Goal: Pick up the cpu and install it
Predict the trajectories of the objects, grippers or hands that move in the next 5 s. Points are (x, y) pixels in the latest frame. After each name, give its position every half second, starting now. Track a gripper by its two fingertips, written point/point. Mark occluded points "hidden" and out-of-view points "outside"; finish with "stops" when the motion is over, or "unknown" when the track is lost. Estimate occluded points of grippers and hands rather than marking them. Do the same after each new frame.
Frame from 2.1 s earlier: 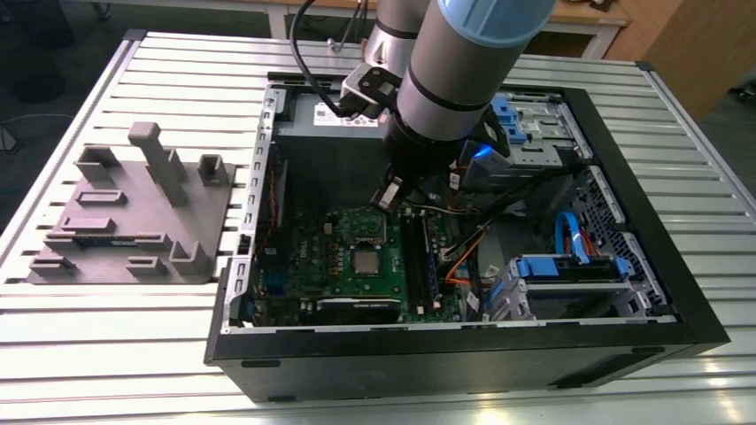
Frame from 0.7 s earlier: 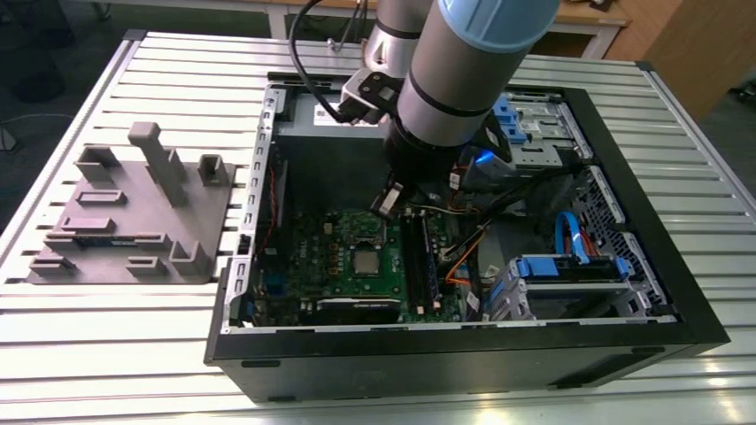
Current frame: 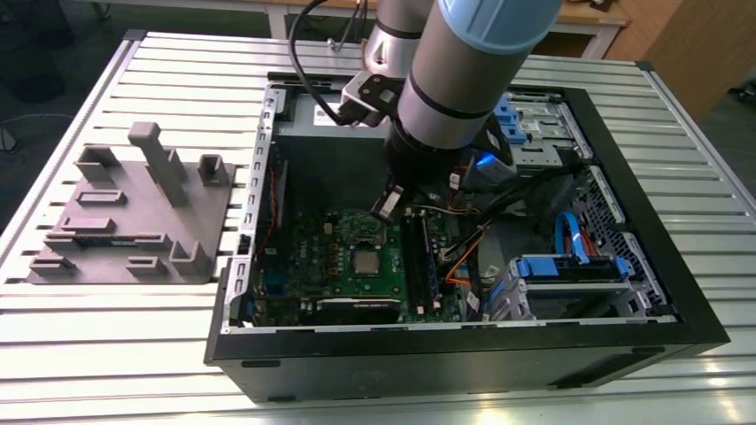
metal CPU socket cover: (365, 231) (365, 234) (365, 246) (366, 263) stops

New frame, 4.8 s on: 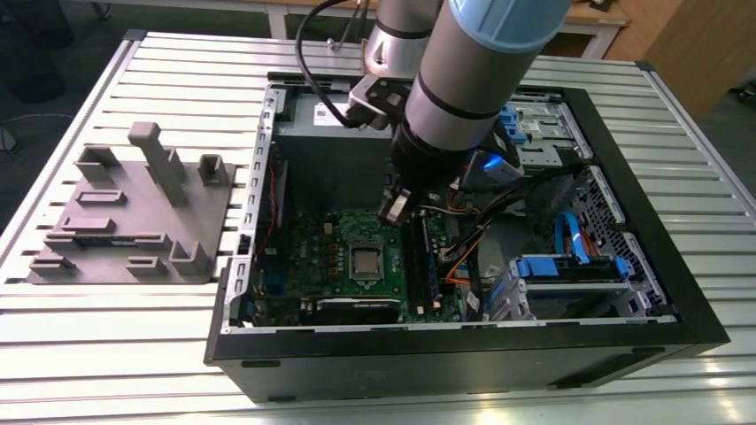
gripper: (398, 222)/(398, 222) (407, 220)/(407, 220) (409, 215)/(409, 215) (408, 208)/(408, 208) (406, 207)/(405, 208) (403, 208)/(403, 208) (402, 210)/(402, 210) (401, 216)/(401, 216) (400, 219)/(400, 219) stops

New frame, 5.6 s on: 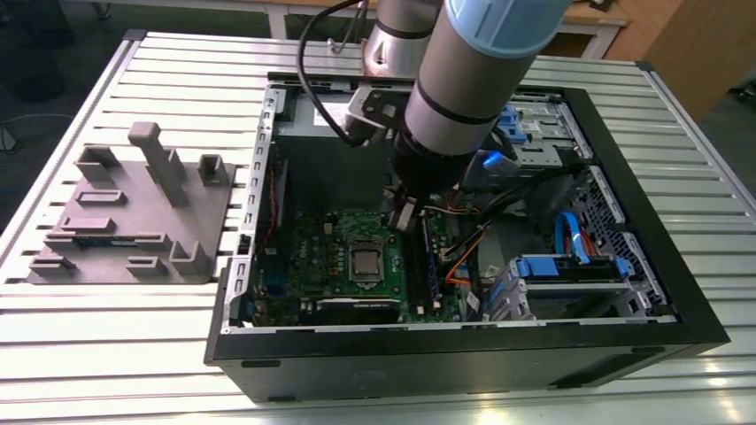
metal socket locking lever: (384, 228) (384, 229) (384, 230) (384, 232) (385, 233) (385, 235) (385, 237) (385, 239) (386, 242) (386, 244) (386, 248)
gripper: (400, 227)/(400, 227) (396, 229)/(396, 229) (396, 230)/(396, 230) (395, 233)/(395, 234) (395, 235)/(395, 236) (396, 237)/(396, 237) (397, 241)/(397, 241) (397, 242)/(397, 242) (397, 243)/(397, 243) (397, 248)/(397, 248) (396, 255)/(396, 255)

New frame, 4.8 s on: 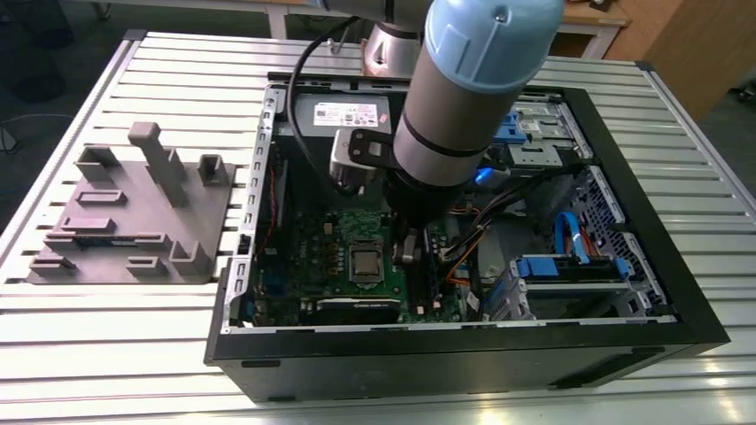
metal socket locking lever: (386, 246) (386, 250) (386, 253) (386, 257) (386, 259) stops
gripper: (397, 252)/(397, 253) (396, 258)/(396, 258) (395, 263)/(395, 263) (394, 268)/(394, 268) (394, 271)/(394, 271) (393, 273)/(393, 273) (392, 274)/(392, 275) stops

